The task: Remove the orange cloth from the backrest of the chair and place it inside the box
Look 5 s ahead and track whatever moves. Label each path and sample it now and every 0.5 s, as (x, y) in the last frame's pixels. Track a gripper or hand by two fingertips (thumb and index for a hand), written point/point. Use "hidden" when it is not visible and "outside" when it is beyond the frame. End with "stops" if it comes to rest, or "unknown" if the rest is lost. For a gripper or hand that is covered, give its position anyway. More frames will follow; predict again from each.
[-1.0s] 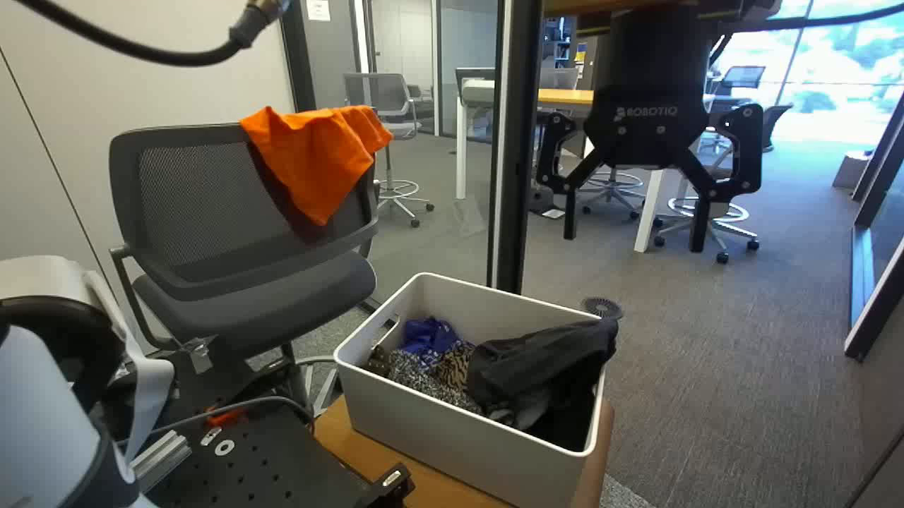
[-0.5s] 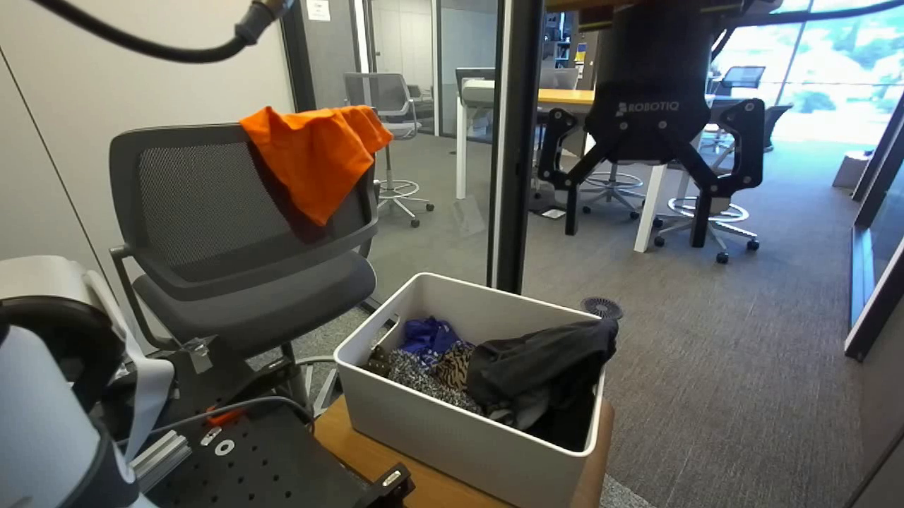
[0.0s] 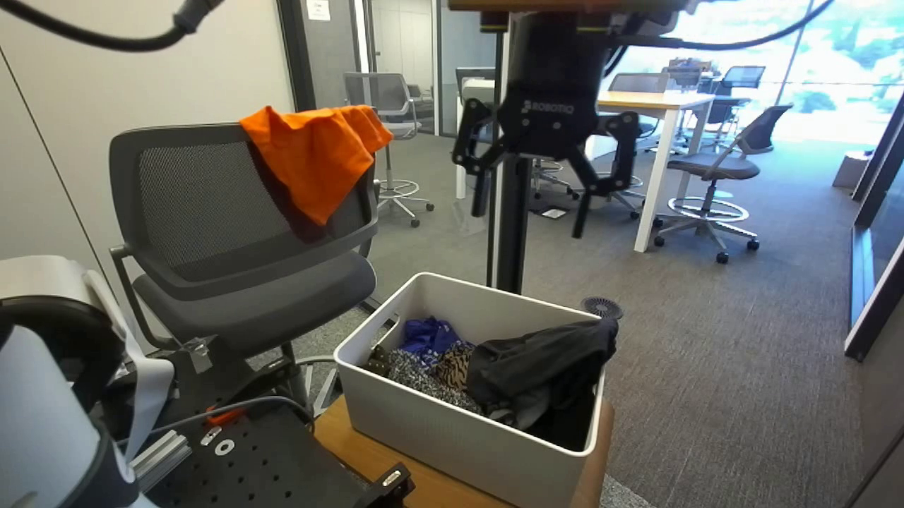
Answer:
orange cloth: (318, 155) (318, 155) (318, 155) (318, 155) (318, 155) (318, 155) (320, 155) (324, 153) (327, 138) (333, 101) (401, 93)
human hand: outside outside outside (4, 8)/(5, 31) (13, 6)/(19, 29) (17, 18)/(23, 41) (16, 14)/(21, 35) (10, 3)/(18, 24) outside outside outside
gripper: (583, 235)/(489, 219) (433, 149)/(366, 129) (336, 126)/(282, 101) (282, 131)/(231, 108) (278, 128)/(231, 107) (284, 129)/(238, 109) (276, 136)/(253, 126) (279, 132)/(266, 125) (289, 105)/(284, 103) (333, 18)/(328, 16) outside

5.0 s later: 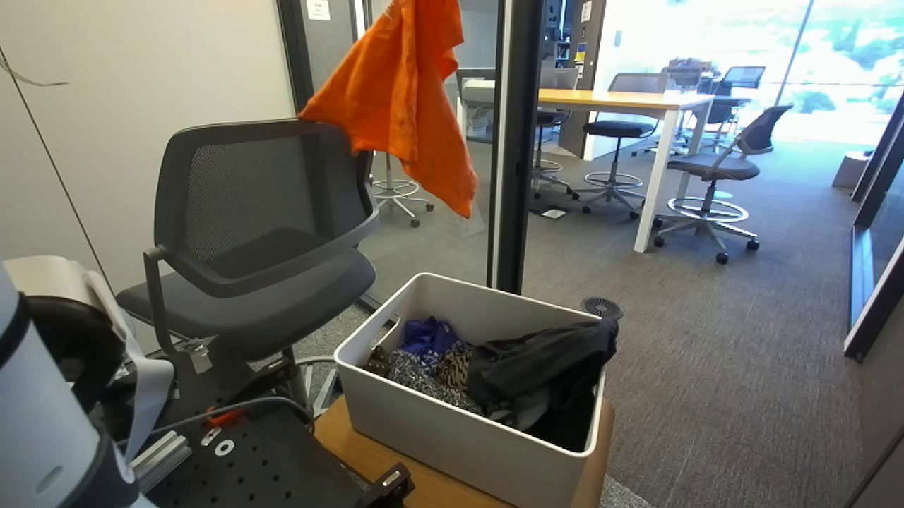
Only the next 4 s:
orange cloth: (401, 93) (500, 167) (471, 291) (479, 382) (484, 398) stops
gripper: outside (468, 41)/(462, 38) (465, 167)/(459, 164) (455, 248)/(449, 244) (449, 276)/(443, 272) (474, 270)/(444, 251) (507, 155)/(419, 140) outside/(231, 6) outside

